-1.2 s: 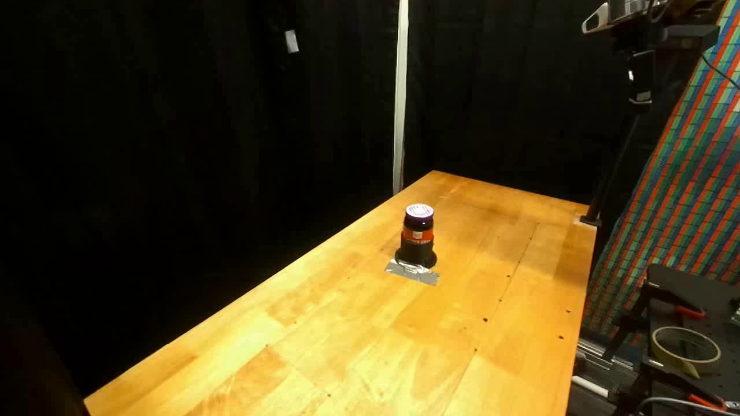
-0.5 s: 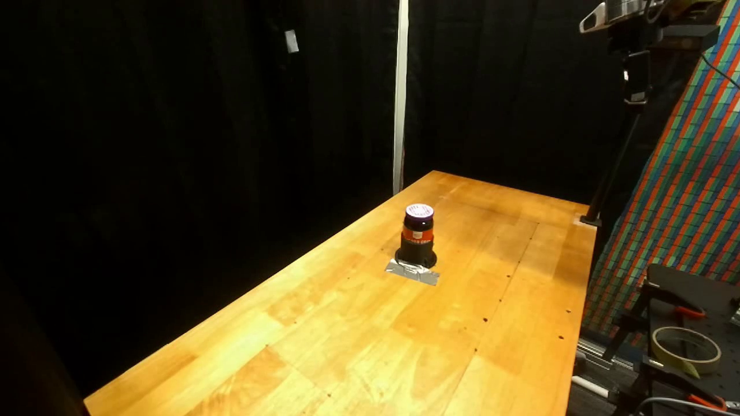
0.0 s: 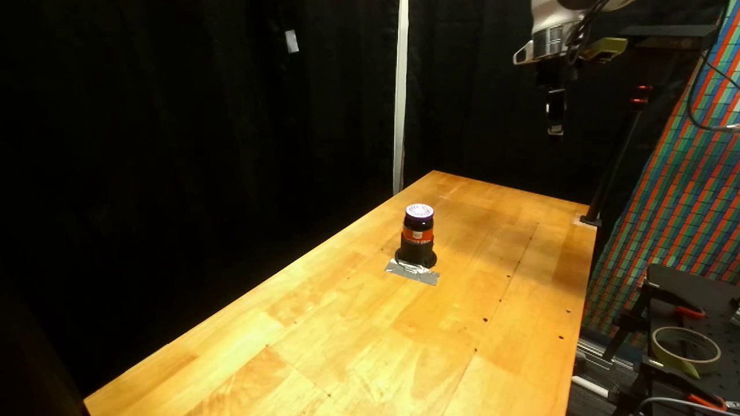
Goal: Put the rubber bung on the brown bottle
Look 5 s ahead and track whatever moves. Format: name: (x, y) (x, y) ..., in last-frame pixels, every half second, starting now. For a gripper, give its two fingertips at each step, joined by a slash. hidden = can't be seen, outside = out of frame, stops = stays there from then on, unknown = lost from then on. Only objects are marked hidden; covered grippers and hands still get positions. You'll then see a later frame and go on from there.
thin rubber band: (554, 110) (495, 142) (437, 174) (421, 189) (408, 203) (418, 209) (427, 213) (431, 214) (434, 215) (437, 218) (439, 221)
black two-finger gripper: (555, 138)/(556, 129) (493, 164)/(500, 157) (431, 191)/(444, 184) (414, 205)/(430, 197) (400, 219)/(419, 210) (411, 224)/(430, 215) (422, 225)/(439, 217) (437, 225)/(449, 213) (449, 224)/(458, 211) (456, 227)/(465, 215) (463, 230)/(471, 219)

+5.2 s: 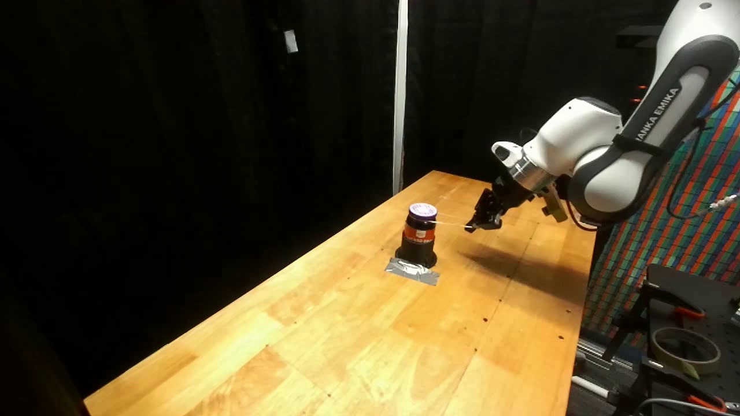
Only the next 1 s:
thin rubber band: (441, 222) (445, 221) (422, 221)
black two-finger gripper: (466, 231)/(474, 221) (475, 222)/(482, 216) (464, 208)/(472, 202)

